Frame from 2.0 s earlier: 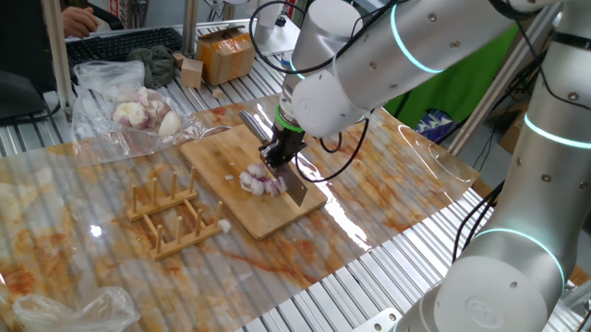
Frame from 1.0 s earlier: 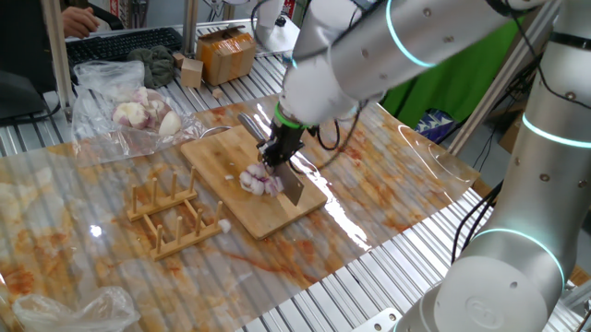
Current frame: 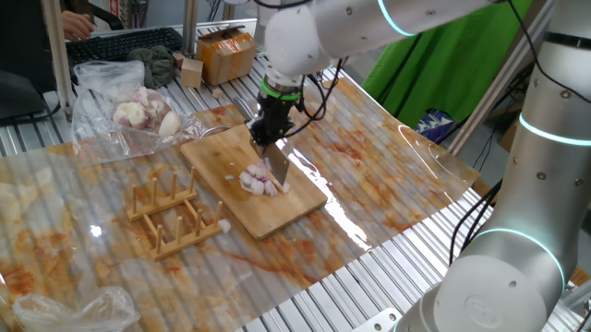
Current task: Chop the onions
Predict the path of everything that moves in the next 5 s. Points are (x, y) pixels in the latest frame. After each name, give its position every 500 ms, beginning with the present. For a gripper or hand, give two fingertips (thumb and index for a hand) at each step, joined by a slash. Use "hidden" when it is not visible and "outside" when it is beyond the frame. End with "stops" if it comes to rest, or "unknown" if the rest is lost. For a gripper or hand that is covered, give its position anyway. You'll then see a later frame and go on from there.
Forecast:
steel cleaver: (266, 148) (265, 146) (263, 143) (262, 140) (262, 139) (262, 138) (258, 137) (253, 136) stops
human hand: (95, 20)/(92, 30) (108, 29)/(107, 40) (174, 76)/(180, 91) (220, 118)/(227, 132) (243, 134)/(251, 147) (245, 140)/(251, 152) (229, 126)/(228, 141) (233, 116)/(227, 132) (226, 118)/(222, 135) (226, 105)/(229, 119) (227, 92)/(236, 103)
gripper: (262, 152)/(262, 152) (259, 148)/(260, 148) (258, 144)/(258, 144) (257, 143)/(257, 143) (256, 138)/(257, 138) (255, 136)/(256, 136) (251, 136)/(252, 136) (246, 137)/(246, 137) (242, 139)/(242, 139) stops

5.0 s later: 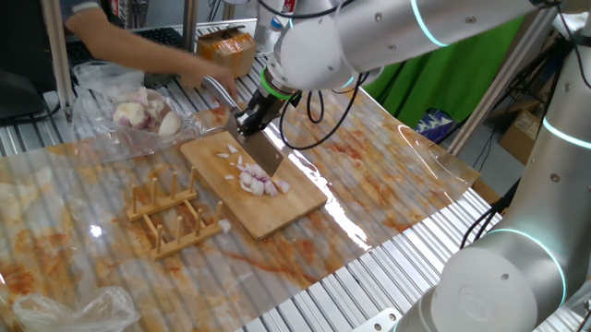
steel cleaver: (248, 136) (246, 141) (242, 143) (239, 149) (238, 156) (238, 156) (238, 155) (231, 154) (219, 159) (209, 167) (199, 176)
human hand: (227, 92)/(236, 103) (157, 25)/(159, 35) (103, 12)/(99, 21) (90, 15)/(87, 25) (88, 19)/(86, 29) (90, 21)/(87, 31) stops
gripper: (242, 140)/(242, 140) (242, 146)/(243, 146) (234, 146)/(235, 146) (230, 155)/(230, 155) (230, 158)/(230, 158) (229, 157)/(229, 157) (230, 158)/(230, 158) (221, 158)/(222, 158) (202, 160)/(202, 160) (192, 169)/(192, 168) (189, 180)/(190, 180)

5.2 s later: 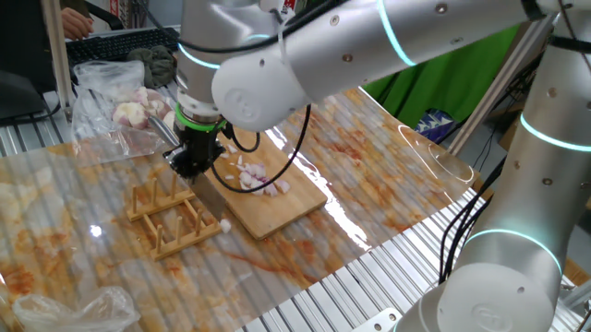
steel cleaver: (195, 179) (194, 183) (193, 189) (193, 193) stops
human hand: (93, 21)/(90, 32) (93, 21)/(90, 32) (93, 21)/(90, 32) (93, 21)/(90, 32) (93, 21)/(90, 33) (93, 21)/(90, 33) (93, 21)/(90, 33) (93, 21)/(90, 33) (93, 21)/(90, 33) (93, 21)/(90, 33) (112, 19)/(114, 25)
gripper: (190, 182)/(190, 182) (189, 189)/(190, 189) (190, 196)/(190, 196) (190, 201)/(190, 200) (189, 201)/(189, 201) (187, 201)/(191, 200) (184, 201)/(193, 198) (180, 192)/(196, 188) (186, 179)/(203, 175) (213, 163)/(221, 162) (234, 156)/(240, 154)

